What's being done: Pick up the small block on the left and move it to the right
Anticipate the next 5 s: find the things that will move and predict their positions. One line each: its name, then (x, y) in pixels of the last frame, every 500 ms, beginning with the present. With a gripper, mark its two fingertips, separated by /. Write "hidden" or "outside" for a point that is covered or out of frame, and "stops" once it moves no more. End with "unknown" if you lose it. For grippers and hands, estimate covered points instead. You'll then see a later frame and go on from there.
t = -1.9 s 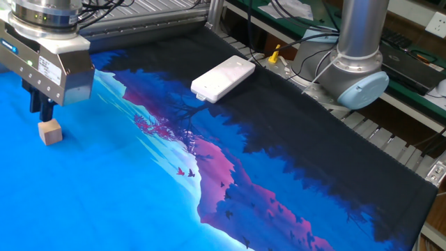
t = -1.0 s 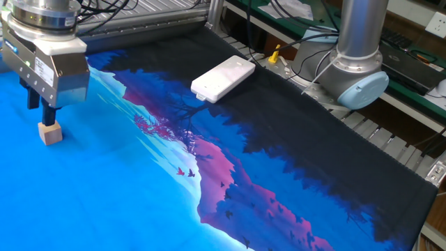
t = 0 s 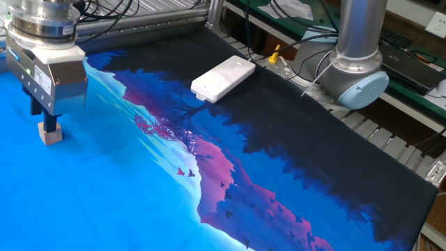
small wooden block: (50, 132) (50, 132) (50, 132) (50, 131) (49, 131) (51, 127) (57, 116) (71, 102) (89, 106) (108, 113) (131, 130)
gripper: (50, 131)/(38, 117) (48, 135)/(36, 122) (51, 139)/(38, 125) (53, 135)/(46, 128) (51, 131)/(49, 128) (52, 127)/(50, 125) (62, 113)/(60, 111) (75, 99)/(73, 97) (93, 105)/(91, 103) (115, 113)/(113, 111) (140, 133)/(138, 130)

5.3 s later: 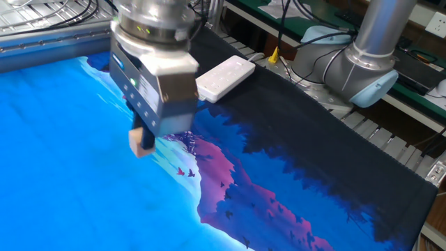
small wooden block: (141, 142) (140, 155) (137, 165) (130, 166) (123, 172) (120, 169) (117, 167) (120, 163) (129, 170) (137, 182) (146, 194)
gripper: (144, 140)/(143, 138) (146, 156)/(144, 153) (142, 163)/(140, 160) (134, 164)/(132, 161) (126, 169)/(125, 166) (121, 171)/(119, 168) (120, 165)/(119, 162) (122, 161)/(120, 158) (129, 167)/(126, 164) (135, 175)/(131, 172) (145, 186)/(141, 184)

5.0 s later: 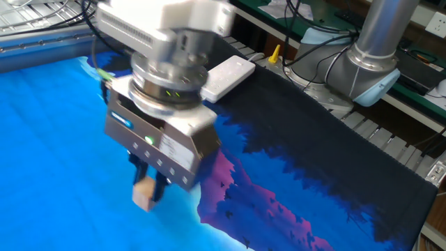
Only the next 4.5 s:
small wooden block: (146, 194) (161, 214) (168, 228) (167, 240) (162, 249) (160, 250) stops
gripper: (148, 190)/(144, 187) (166, 213)/(162, 210) (173, 226)/(169, 223) (172, 240)/(169, 237) outside/(163, 250) outside outside/(155, 250) outside/(145, 246) outside/(142, 242) (176, 238)/(152, 216)

